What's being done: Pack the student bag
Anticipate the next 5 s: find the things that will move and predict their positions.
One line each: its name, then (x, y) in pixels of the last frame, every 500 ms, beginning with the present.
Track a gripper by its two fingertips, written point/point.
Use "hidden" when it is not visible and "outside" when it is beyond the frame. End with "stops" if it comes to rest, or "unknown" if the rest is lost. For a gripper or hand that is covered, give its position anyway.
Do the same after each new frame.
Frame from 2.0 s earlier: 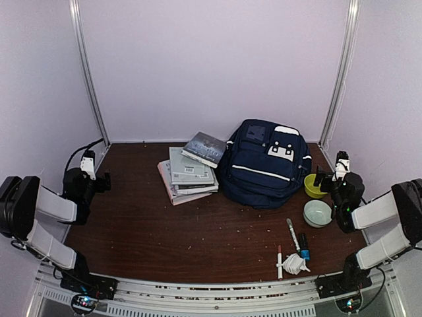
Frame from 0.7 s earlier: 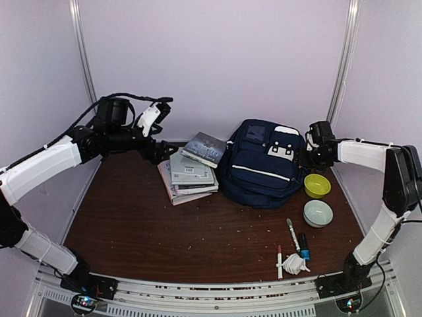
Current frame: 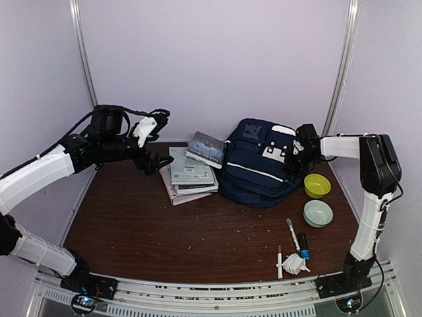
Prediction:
navy backpack: (261, 163) (271, 156) (282, 148) (247, 154) (213, 186) (204, 199) (204, 204) (205, 210) (203, 210) (202, 209) (207, 203)
dark blue book: (206, 149) (211, 152) (221, 154) hidden hidden hidden hidden hidden hidden (231, 165) (231, 165)
left gripper: (159, 136)/(173, 159) (158, 135)/(173, 159) (158, 135)/(173, 158) (160, 134)/(172, 158) (155, 129)/(165, 152) (158, 142)/(166, 156) (162, 156)/(166, 161) (162, 160)/(162, 163) (156, 163)/(156, 166) (151, 166)/(150, 169) (157, 154)/(158, 169)
right gripper: (287, 160)/(288, 166) (294, 136)/(295, 140) (291, 115)/(292, 119) (262, 109)/(263, 112) (218, 149)/(219, 153) (208, 164)/(209, 167) (214, 170)/(215, 173) (222, 175)/(223, 178) (232, 180)/(234, 183) (243, 186)/(244, 188) (245, 180)/(246, 182)

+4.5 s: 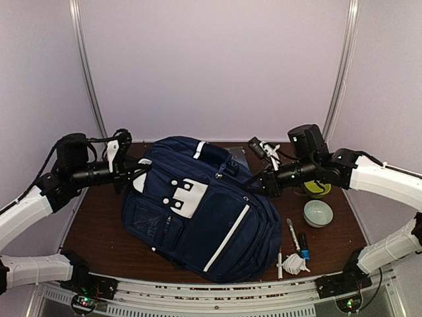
navy backpack: (202, 209) (207, 203) (213, 197) (216, 194) (214, 197) stops
left gripper: (151, 166)/(150, 169) (157, 154)/(158, 169) (163, 142)/(165, 170) (171, 146)/(173, 168) (176, 164)/(177, 167) (174, 165)/(174, 167) (175, 164)/(176, 167) stops
right gripper: (243, 186)/(244, 188) (245, 180)/(246, 182) (247, 173)/(248, 176) (246, 167)/(247, 170) (250, 147)/(251, 150) (252, 135)/(252, 139) (236, 164)/(238, 168) (227, 188)/(230, 193) (219, 189)/(222, 195) (214, 174)/(215, 180) (214, 176)/(216, 182)

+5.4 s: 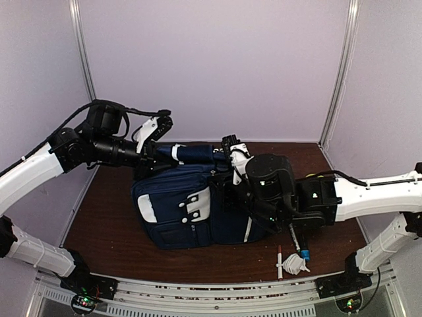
navy backpack: (212, 196) (213, 196) (213, 196) (213, 196) (211, 197) (206, 198) (187, 196) (178, 192) stops
left gripper: (177, 162)/(178, 164) (178, 161)/(179, 164) (178, 160)/(179, 163) (179, 160)/(180, 164) (176, 163)/(177, 166) (172, 164)/(172, 167) (148, 160)/(149, 163) (149, 150)/(150, 158) (189, 147)/(186, 179) (213, 184)/(201, 208) (215, 182)/(204, 206)
right gripper: (211, 176)/(213, 183) (214, 172)/(215, 177) (212, 172)/(214, 176) (213, 172)/(215, 176) (232, 177)/(233, 181) (258, 180)/(259, 183) (250, 190)/(250, 193) (230, 189)/(231, 192) (226, 190)/(226, 192) stops

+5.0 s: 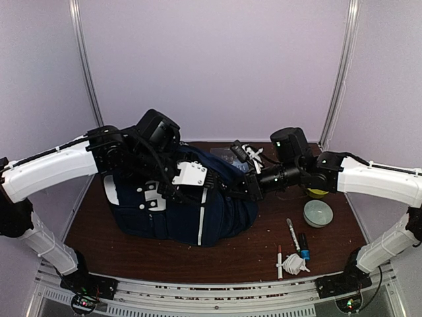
navy backpack: (176, 193) (178, 194) (175, 190) (169, 183) (162, 172) (177, 169) (199, 180) (208, 185) (208, 182) (206, 181) (200, 181)
left gripper: (215, 182)/(204, 205) (214, 188)/(208, 194) (199, 176)/(196, 182) (179, 158)/(177, 163) (149, 130)/(149, 135) (142, 116)/(141, 125) (172, 116)/(172, 140) (195, 119)/(199, 144) (204, 139)/(206, 151) (192, 144)/(193, 148) (174, 144)/(175, 148)
right gripper: (226, 190)/(226, 193) (234, 191)/(235, 193) (235, 200)/(236, 202) (233, 202)/(234, 205) (229, 181)/(229, 184) (236, 129)/(236, 133) (236, 131)/(237, 135) (236, 132)/(237, 136) (235, 134)/(236, 138) (245, 155)/(245, 158) (257, 181)/(258, 184)

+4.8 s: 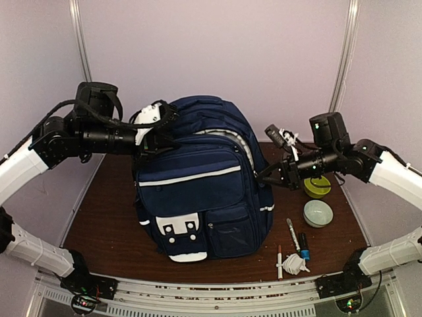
navy backpack: (203, 180) (197, 182) (194, 182) (193, 183) (192, 187) (192, 189) (192, 203) (182, 186) (177, 200) (179, 204) (178, 205)
left gripper: (177, 143)/(178, 146) (170, 146)/(171, 150) (169, 152)/(171, 156) (172, 156)/(173, 159) (170, 163)/(171, 166) (168, 166)/(169, 170) (164, 164)/(166, 168) (155, 130)/(156, 136) (150, 134)/(164, 154) (168, 172)/(168, 219) (161, 183)/(160, 221)
right gripper: (256, 176)/(257, 179) (259, 187)/(260, 191) (267, 137)/(267, 141) (215, 136)/(217, 140) (207, 138)/(209, 142) (201, 138)/(203, 141) (205, 145)/(209, 149) (224, 141)/(226, 145) (225, 170)/(228, 175) (238, 160)/(243, 173) (237, 170)/(240, 181)

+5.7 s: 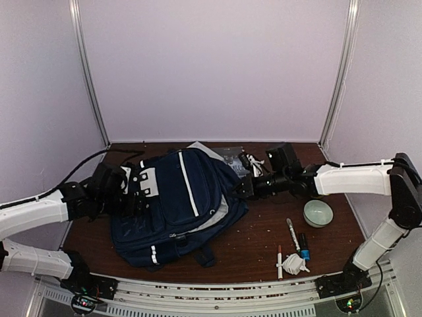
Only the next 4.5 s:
navy backpack: (175, 207) (163, 213) (159, 213) (145, 208) (135, 198) (134, 197) (133, 196) (133, 196) (135, 198) (136, 199)
grey notebook with barcode: (194, 163) (195, 164) (195, 164) (195, 165) (195, 166) (195, 166) (192, 164) (202, 169) (219, 195) (218, 210)
left gripper: (144, 192)/(145, 209) (185, 170)/(186, 197) (188, 199)/(183, 219) (162, 203)/(158, 212) (122, 185)/(120, 190) (113, 181)/(112, 186) (114, 180)/(113, 185) (115, 180)/(113, 185) (120, 181)/(119, 187) (131, 190)/(130, 195)
right gripper: (231, 189)/(233, 194) (215, 209)/(217, 214) (211, 209)/(214, 214) (224, 176)/(225, 180) (224, 145)/(227, 150) (212, 151)/(222, 162) (209, 154)/(214, 159) (222, 161)/(224, 164) (242, 185)/(244, 188) (239, 198)/(241, 201)

